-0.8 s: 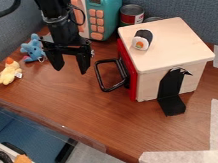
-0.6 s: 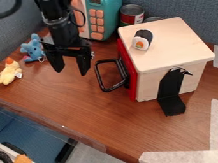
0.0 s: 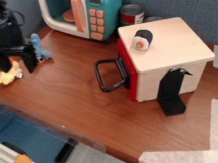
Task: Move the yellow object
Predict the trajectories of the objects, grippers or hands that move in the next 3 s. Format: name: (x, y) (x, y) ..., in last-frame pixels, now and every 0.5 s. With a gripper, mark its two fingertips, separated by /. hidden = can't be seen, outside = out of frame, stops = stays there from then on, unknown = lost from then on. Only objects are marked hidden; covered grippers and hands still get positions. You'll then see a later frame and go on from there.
yellow plush duck: (10, 71) (10, 72) (9, 72) (8, 72) (23, 64) (52, 56) (75, 54)
black robot gripper: (6, 72)/(31, 73) (0, 68)/(12, 69) (0, 73)/(11, 75) (1, 78)/(9, 80) (15, 70)/(23, 72) (44, 61)/(51, 63) (67, 59)/(75, 62)

